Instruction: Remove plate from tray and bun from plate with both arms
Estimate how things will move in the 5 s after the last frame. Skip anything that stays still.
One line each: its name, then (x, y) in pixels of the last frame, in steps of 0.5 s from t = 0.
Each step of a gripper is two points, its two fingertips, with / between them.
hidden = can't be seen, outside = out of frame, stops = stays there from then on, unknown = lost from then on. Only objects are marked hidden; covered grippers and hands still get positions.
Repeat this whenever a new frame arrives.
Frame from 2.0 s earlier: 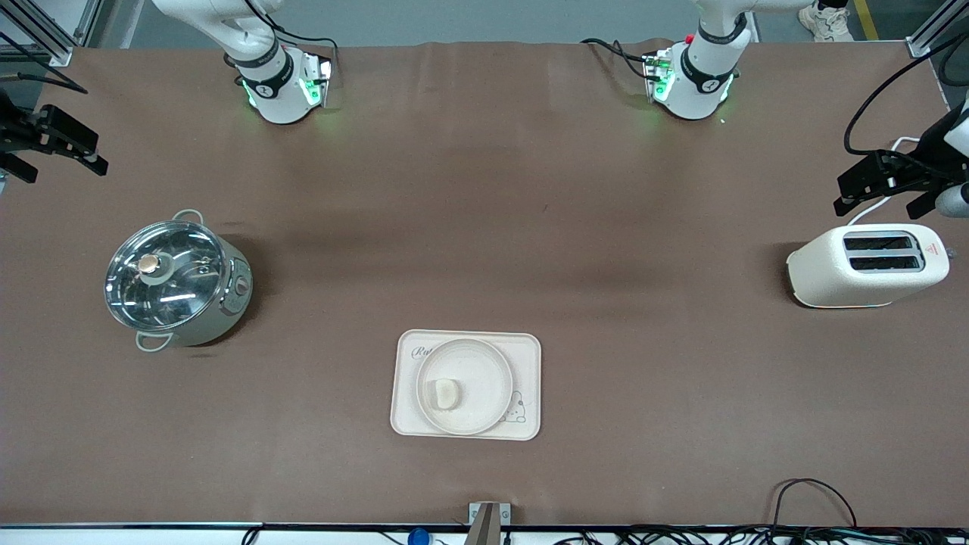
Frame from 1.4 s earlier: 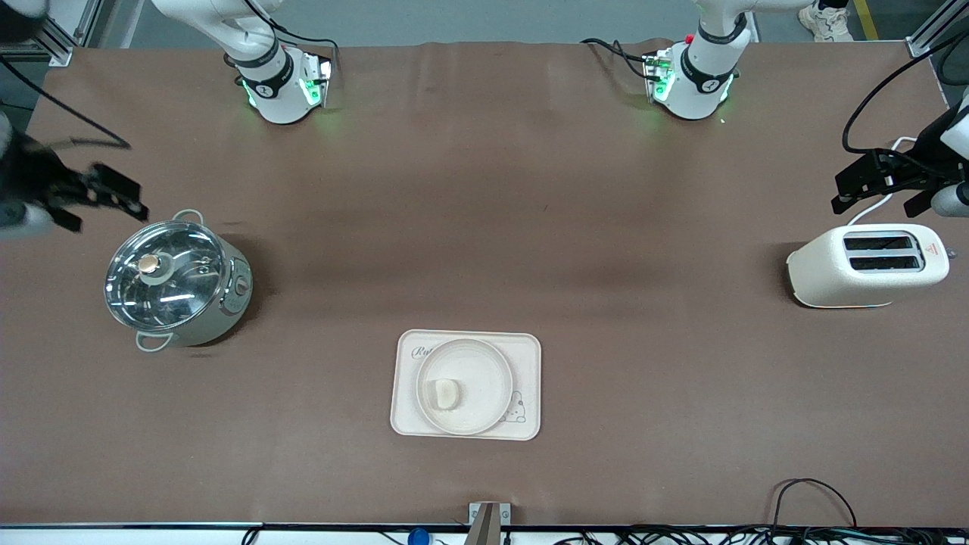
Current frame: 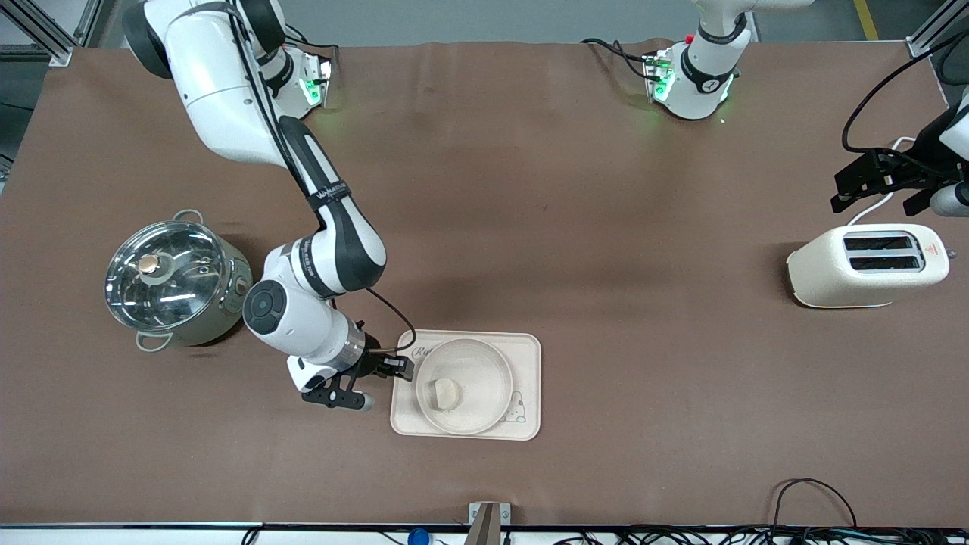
round cream plate: (465, 386) (465, 386) (465, 386) (465, 386) (466, 387) (463, 387) (462, 337) (470, 281) (478, 268) (482, 274) (486, 279)
small white bun: (444, 394) (444, 394) (444, 394) (444, 394) (445, 395) (441, 396) (439, 349) (450, 295) (461, 281) (467, 286) (472, 290)
robot's right gripper: (385, 374)/(410, 377) (396, 384)/(415, 387) (410, 382)/(425, 383) (417, 382)/(421, 383) (422, 381)/(423, 381) (415, 386)/(416, 386) (408, 340)/(410, 340) (419, 279)/(421, 279) (433, 270)/(435, 269) (439, 280)/(441, 280) (439, 284)/(442, 284)

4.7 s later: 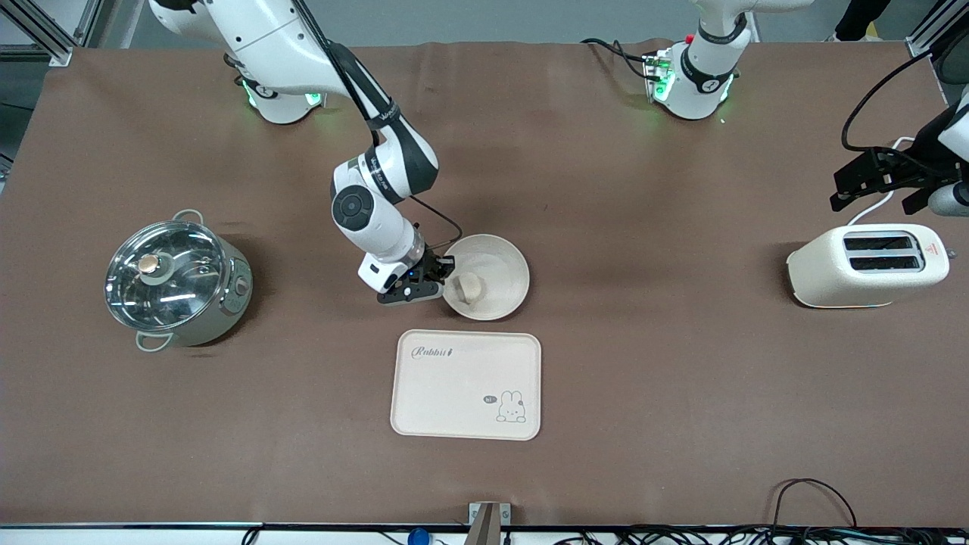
small white bun: (469, 288) (472, 291) (472, 291) (472, 291) (472, 291) hidden hidden hidden (681, 347) (694, 348) (697, 348)
robot's left gripper: (836, 206)/(903, 209) (829, 198)/(895, 200) (727, 198)/(786, 194) (570, 275)/(618, 269) (478, 298)/(518, 292) (449, 294)/(485, 286) (455, 298)/(475, 293) (498, 304)/(503, 302) (663, 342)/(668, 342) (677, 341)/(704, 344) (709, 360)/(755, 362)
robot's right gripper: (439, 282)/(441, 282) (437, 285)/(446, 284) (386, 286)/(424, 280) (204, 254)/(260, 250) (111, 246)/(169, 243) (83, 230)/(144, 226) (56, 210)/(118, 208) (34, 196)/(98, 194) (40, 197)/(105, 194) (50, 196)/(115, 192) (43, 192)/(107, 189)

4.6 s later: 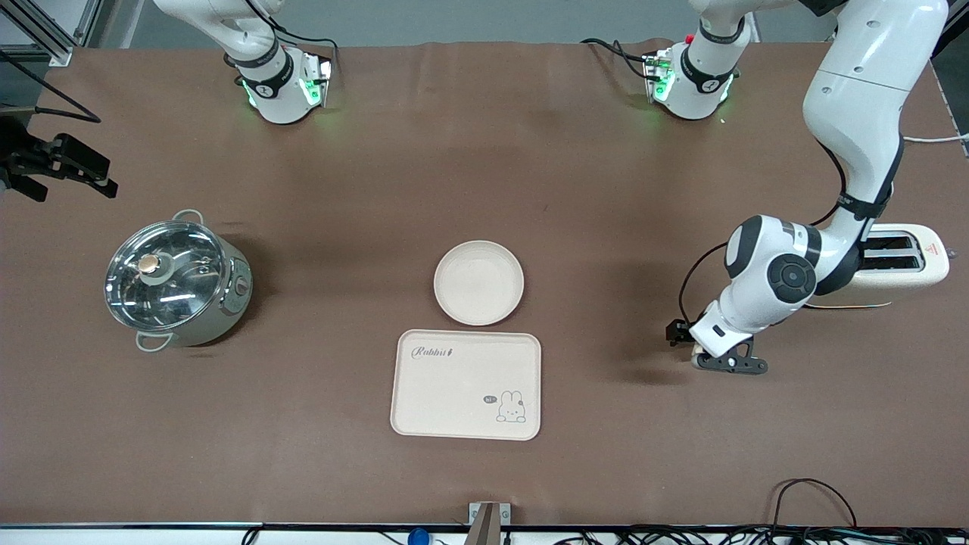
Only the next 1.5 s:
robot's left gripper: (675, 344)/(708, 347) (716, 360)/(763, 362) (771, 307)/(830, 306) (838, 210)/(904, 211)

